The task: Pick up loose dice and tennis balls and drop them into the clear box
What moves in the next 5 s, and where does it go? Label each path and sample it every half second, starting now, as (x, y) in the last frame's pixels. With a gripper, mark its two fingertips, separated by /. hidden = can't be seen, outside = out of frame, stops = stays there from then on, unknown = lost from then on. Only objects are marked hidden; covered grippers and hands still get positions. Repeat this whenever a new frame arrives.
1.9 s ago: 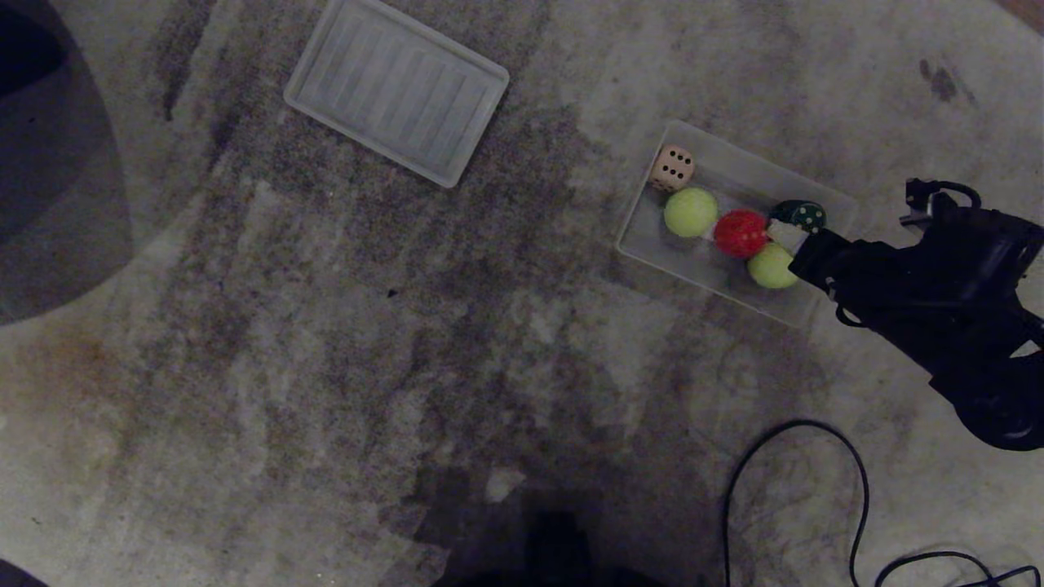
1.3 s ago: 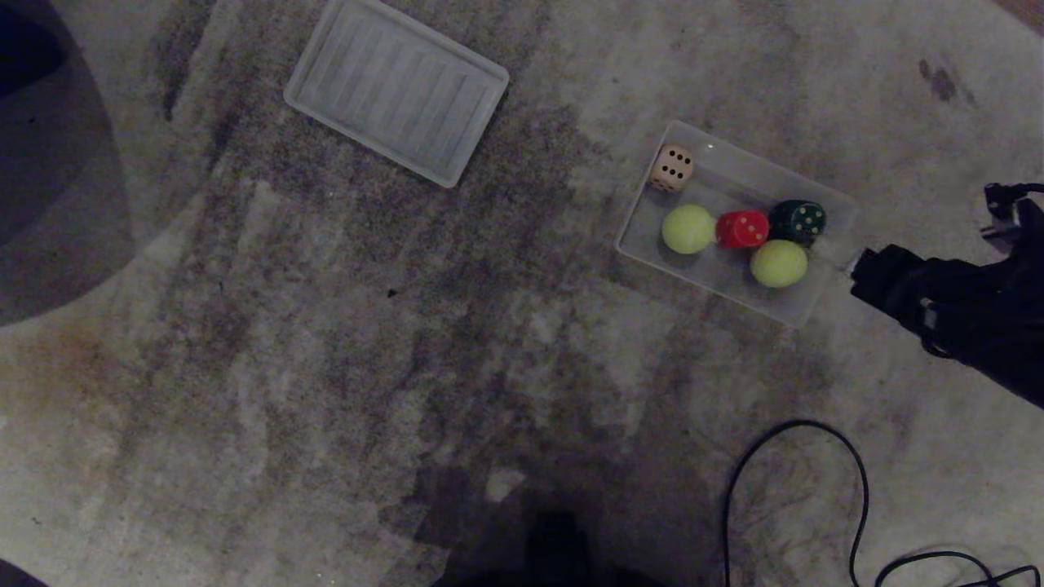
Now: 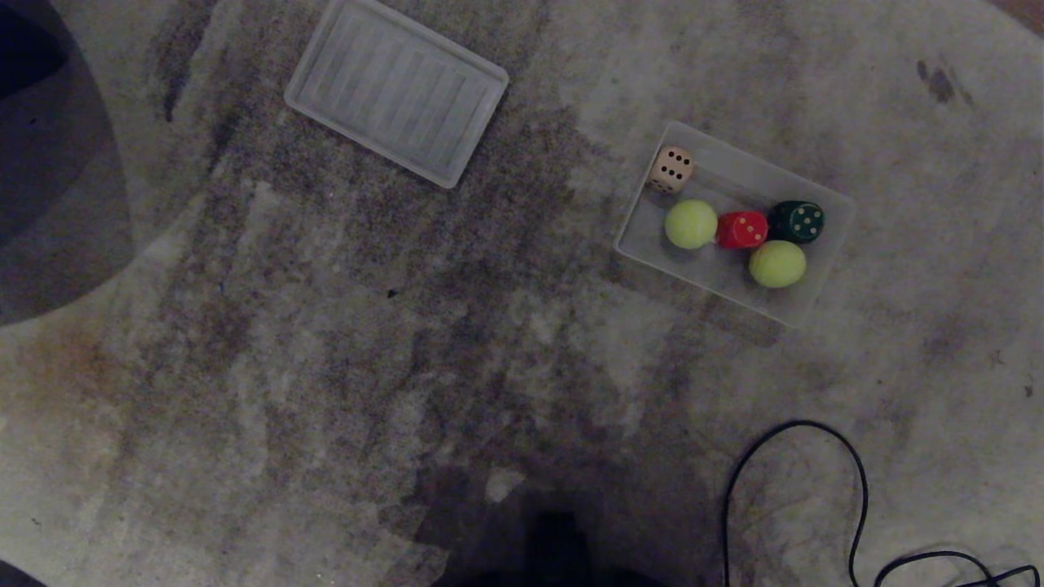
red die: (742, 228) (742, 228) (742, 228) (732, 242) (714, 264) (697, 287) (685, 308) (676, 333) (669, 355) (663, 379) (658, 401)
yellow tennis ball: (692, 223) (692, 223) (692, 223) (683, 237) (670, 259) (657, 284) (647, 306) (639, 329) (633, 352) (629, 375) (625, 398)
yellow die: hidden hidden hidden hidden hidden hidden hidden hidden hidden (18, 290) (51, 307)

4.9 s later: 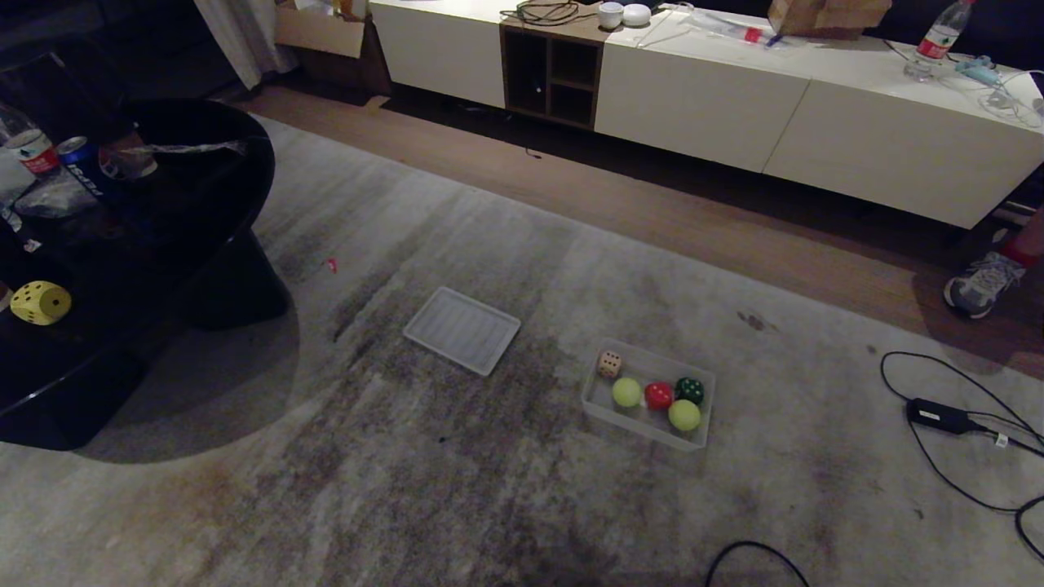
red die: (659, 395) (656, 419) (652, 442) (651, 466) (657, 481) (720, 506) hidden hidden hidden hidden hidden
yellow tennis ball: (626, 391) (623, 416) (621, 439) (620, 463) (626, 476) (686, 497) hidden hidden hidden hidden hidden
yellow die: (41, 302) (79, 321) (111, 339) (134, 357) (160, 361) (261, 327) (394, 293) (511, 274) (554, 271) (564, 285) (568, 307)

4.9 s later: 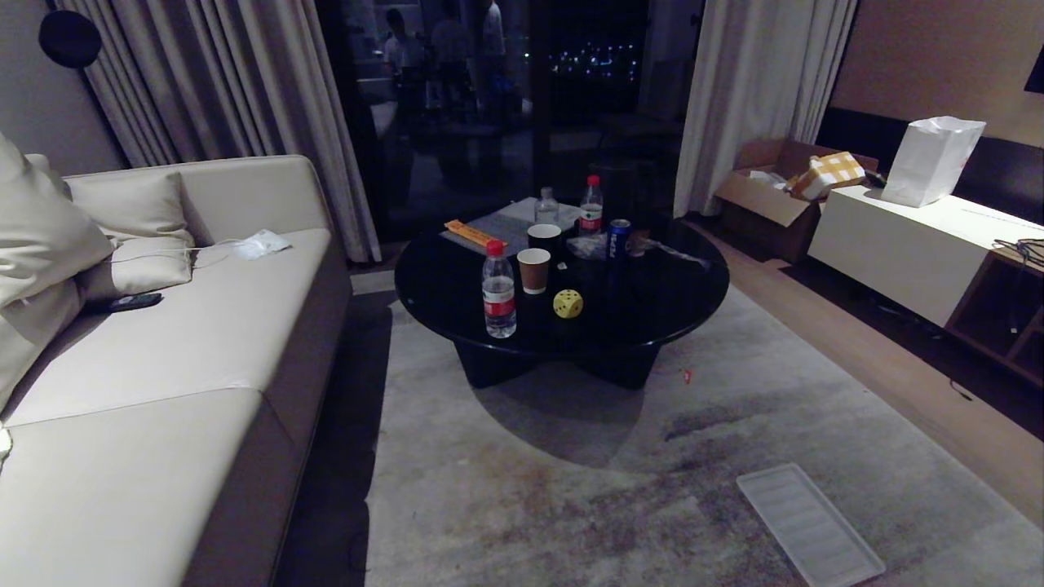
yellow die: (568, 303) (574, 333) (580, 362) (588, 401) (597, 448) (614, 493) (649, 521) (754, 556) (816, 580) (806, 563) (781, 520)

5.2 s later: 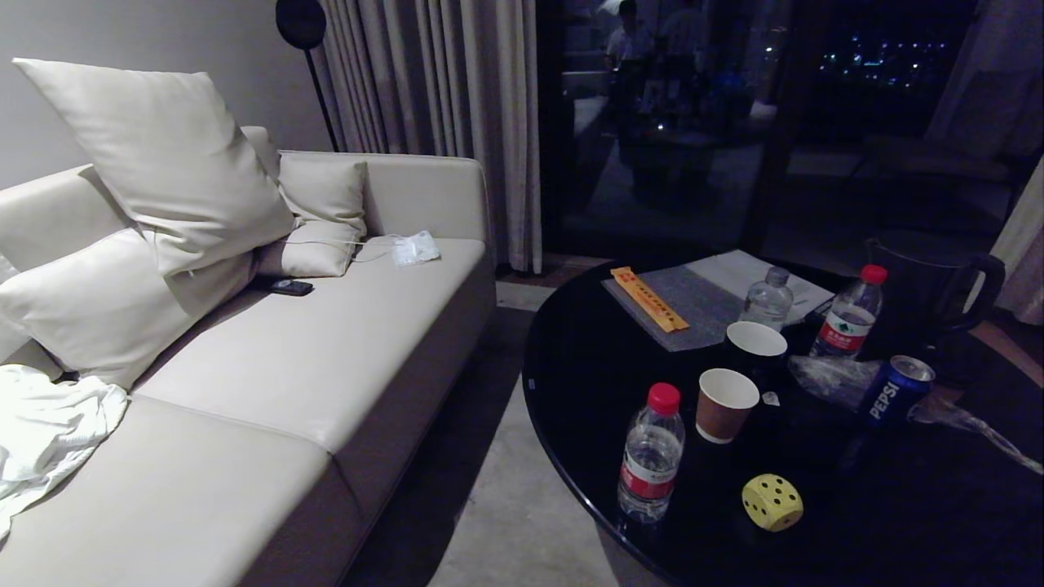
yellow die: (772, 502) (776, 496) (793, 494) (793, 494) (793, 494) (793, 494) (793, 494) (794, 495) (807, 502) (820, 510) (824, 512)
robot's right gripper: outside outside outside outside (1014, 496)/(1015, 495) (852, 446)/(858, 444) (790, 428)/(838, 418) (783, 463)/(845, 446) (789, 491)/(857, 470) (805, 511)/(872, 480) (808, 523)/(875, 490)

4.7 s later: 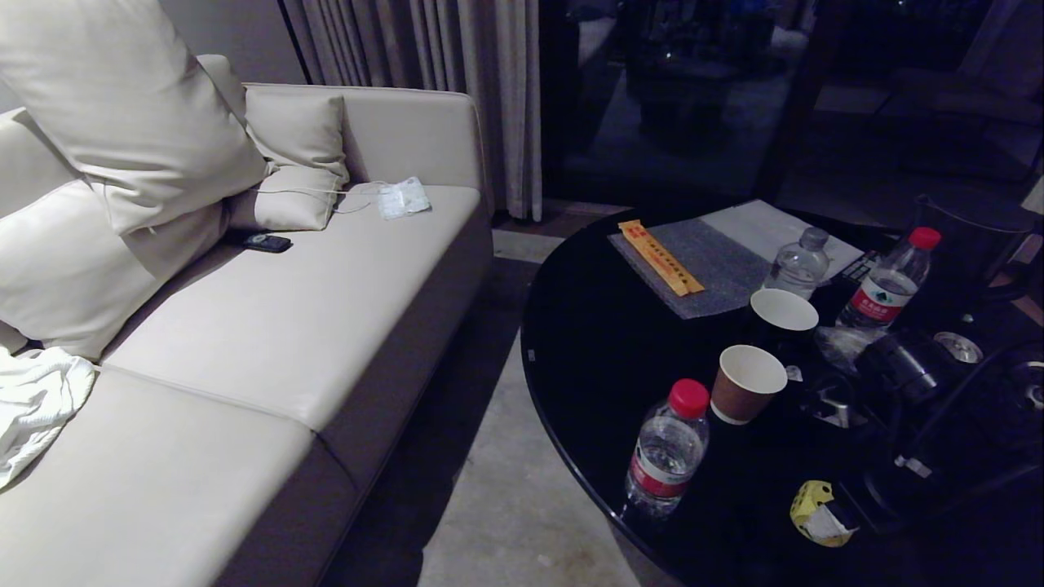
yellow die: (824, 512) (824, 512) (824, 512) (825, 512) (842, 525) (876, 558) (877, 559) (878, 559) (873, 554) (861, 545) (848, 535)
robot's right gripper: (815, 527)/(882, 493) (798, 516)/(865, 483) (795, 520)/(861, 486) (790, 517)/(854, 485) (804, 507)/(849, 487) (828, 499)/(829, 499) (832, 486)/(833, 486) (862, 500)/(910, 488) (875, 539)/(958, 528) (828, 525)/(917, 525) (813, 523)/(905, 529)

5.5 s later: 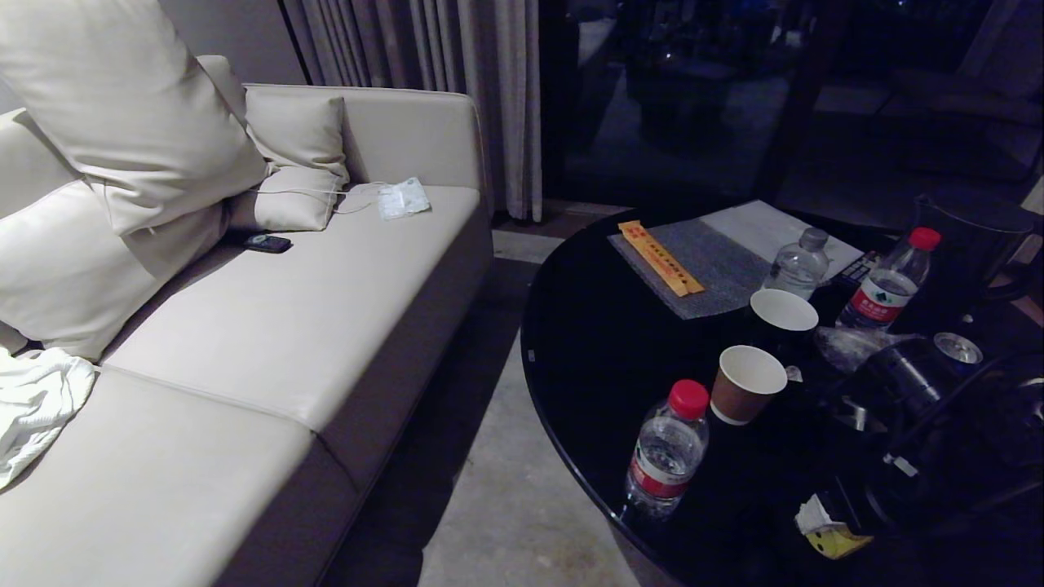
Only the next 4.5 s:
yellow die: (835, 525) (837, 525) (839, 525) (853, 525) (924, 548) (995, 570) (1038, 584) hidden hidden hidden
robot's right gripper: (805, 523)/(892, 519) (807, 515)/(885, 494) (812, 523)/(883, 495) (823, 524)/(863, 507) (847, 502)/(886, 489) (949, 538)/(1001, 527) outside outside stops

